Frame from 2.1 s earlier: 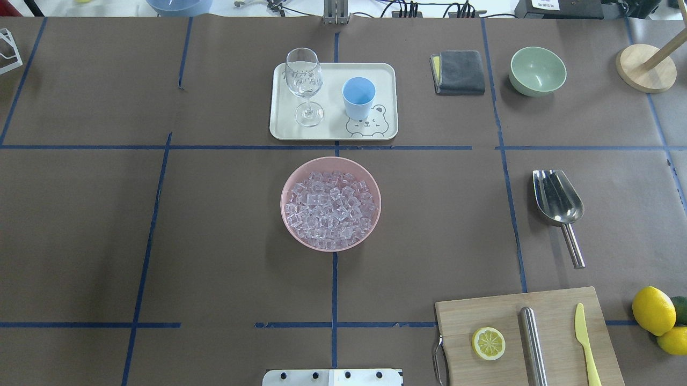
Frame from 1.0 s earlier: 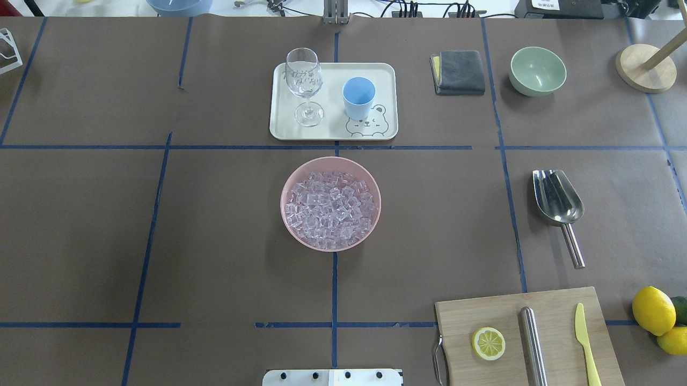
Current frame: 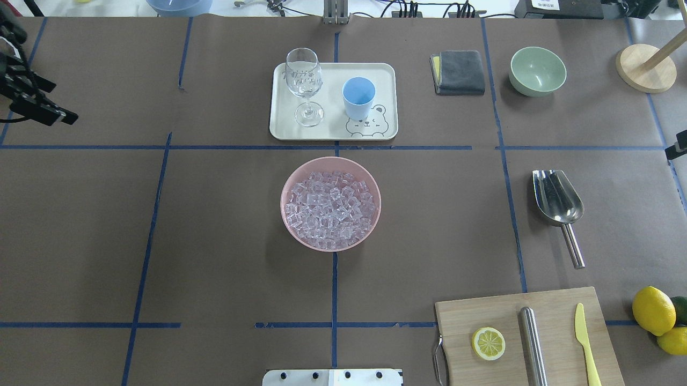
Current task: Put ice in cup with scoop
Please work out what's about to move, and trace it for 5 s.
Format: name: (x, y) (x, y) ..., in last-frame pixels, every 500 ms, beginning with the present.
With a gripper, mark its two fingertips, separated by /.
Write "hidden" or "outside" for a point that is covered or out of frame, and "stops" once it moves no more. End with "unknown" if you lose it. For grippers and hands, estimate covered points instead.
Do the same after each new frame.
metal ice scoop: (559, 208) (559, 208) (559, 208) (559, 208) (559, 208) (559, 208) (559, 208) (556, 197) (552, 185) (530, 162) (509, 139)
robot's left gripper: (55, 92)/(74, 121) (109, 110)/(121, 141) (125, 115)/(134, 148) (140, 123)/(148, 155) (141, 122)/(150, 154) (142, 122)/(150, 154) (144, 119)/(152, 152) (145, 119)/(153, 152) (146, 118)/(154, 151) (150, 114)/(159, 147) (170, 122)/(175, 157)
robot's right gripper: (665, 157)/outside (615, 184)/(657, 188) (578, 227)/(620, 225) (555, 240)/(596, 236) (551, 244)/(591, 241) (553, 251)/(577, 248) (555, 252)/(574, 250) (559, 251)/(569, 250) (555, 230)/(565, 229) (547, 195)/(557, 194) (530, 185)/(540, 182)

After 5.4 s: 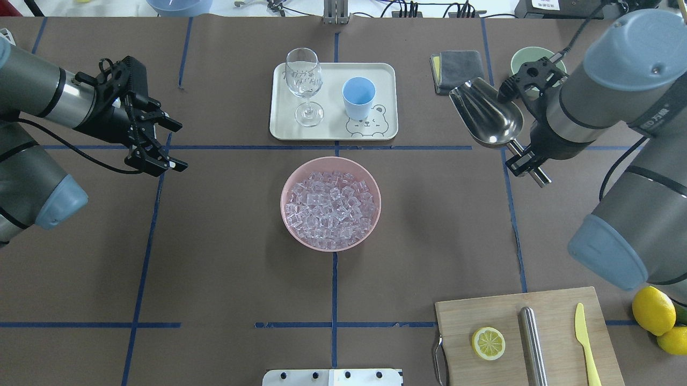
metal ice scoop: (493, 122) (479, 130) (473, 142) (462, 170) (438, 180) (418, 180) (408, 187) (398, 194) (391, 205) (383, 209) (378, 210)
robot's left gripper: (181, 131)/(184, 167) (201, 157)/(202, 193) (220, 178)/(218, 216) (252, 192)/(251, 230) (268, 197)/(267, 234) stops
robot's right gripper: (519, 173)/(528, 167) (513, 167)/(520, 159) (523, 170)/(528, 160) (518, 189)/(521, 178) (496, 196)/(498, 185) (464, 191)/(466, 180) (441, 189)/(442, 177) (440, 190)/(441, 179) (436, 201)/(435, 190) (431, 204)/(430, 193) (421, 205)/(420, 194)

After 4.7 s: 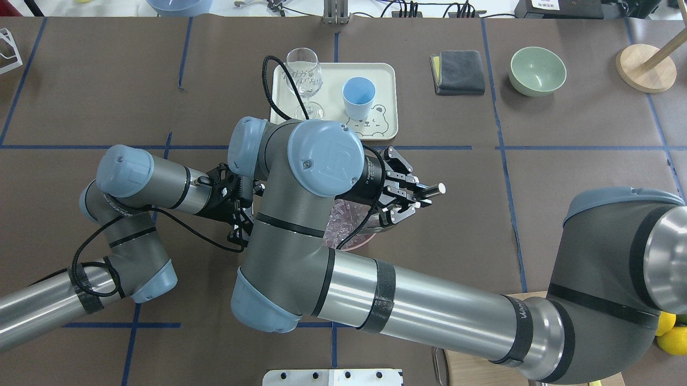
metal ice scoop: (380, 210) (377, 211) (375, 211) (373, 209) (369, 201) (366, 193) (364, 181) (372, 149) (385, 112) (411, 87) (423, 76)
pink bowl of ice cubes: (331, 204) (338, 200) (346, 196) (350, 192) (349, 188) (343, 187) (338, 188) stops
robot's left gripper: (272, 199)/(272, 236) (272, 199)/(272, 236) (271, 197)/(272, 235) (272, 196)/(272, 233) (274, 194)/(274, 232) (273, 193)/(274, 230) (271, 189)/(272, 226) (266, 182)/(267, 220) (248, 161)/(251, 198) (179, 122)/(190, 157) (78, 72)/(100, 105)
robot's right gripper: (427, 204)/(426, 194) (419, 205)/(418, 194) (420, 205)/(419, 195) (426, 208)/(426, 198) (422, 206)/(422, 196) (418, 202)/(418, 192) (412, 197)/(412, 187) (416, 176)/(417, 167) (437, 140)/(439, 131) (468, 114)/(472, 106) (461, 115)/(467, 108)

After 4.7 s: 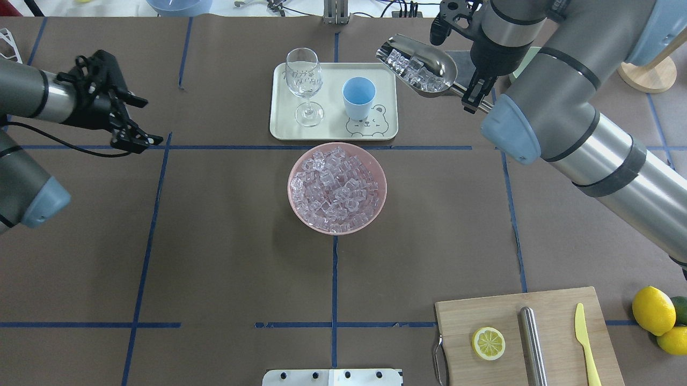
metal ice scoop: (427, 71) (421, 80) (401, 90) (398, 96) (399, 95) hidden hidden hidden hidden hidden hidden
robot's left gripper: (146, 107)/(160, 141) (42, 57)/(68, 89) outside/(9, 79) outside/(0, 90) outside outside/(1, 99) stops
robot's right gripper: (467, 112)/(472, 104) (458, 119)/(463, 111) (433, 128)/(438, 121) (433, 134)/(440, 127) (439, 136)/(445, 130) (439, 128)/(446, 122) (444, 124)/(451, 117) (443, 122)/(449, 115) (446, 119)/(452, 111) (447, 116)/(453, 108) (453, 114)/(458, 106)

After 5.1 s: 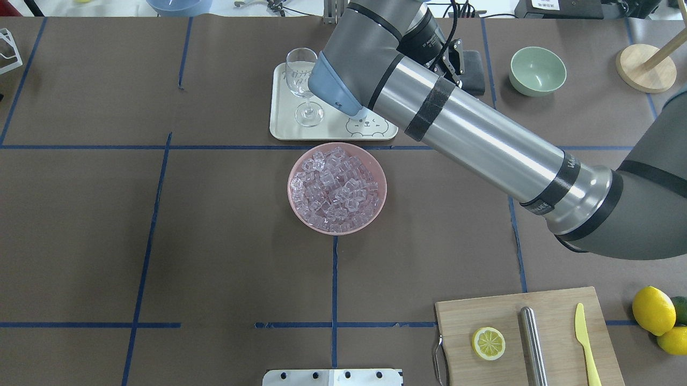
metal ice scoop: hidden hidden (474, 95) (548, 97) (606, 117) (634, 149) (627, 166) (609, 183) (586, 199) (572, 211) (572, 213)
robot's left gripper: outside/(3, 100) outside/(3, 100) outside/(3, 98) outside/(3, 95) outside/(6, 88) outside/(10, 81) outside/(13, 76) outside/(15, 72) stops
robot's right gripper: (453, 114)/(459, 105) (462, 115)/(467, 106) (521, 128)/(527, 120) (597, 131)/(603, 123) (646, 165)/(655, 158) (654, 199)/(664, 196) (633, 213)/(644, 213) (610, 235)/(621, 235) (581, 248)/(591, 248) (574, 257)/(584, 257) (561, 250)/(596, 250)

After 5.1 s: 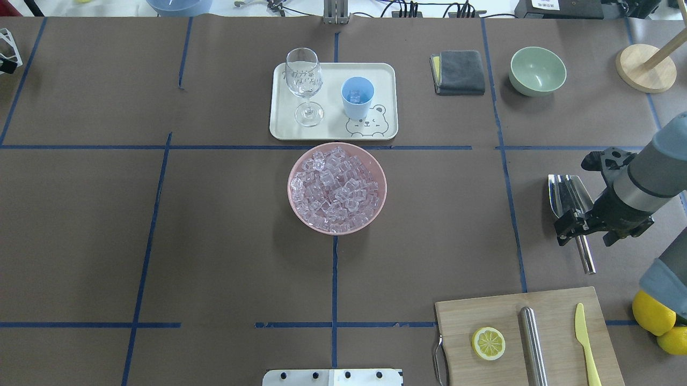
robot's left gripper: outside/(17, 70) outside/(6, 84) outside outside outside outside outside stops
robot's right gripper: (561, 243)/(600, 243) (602, 176)/(646, 179) (678, 151)/outside outside outside outside outside outside outside outside outside

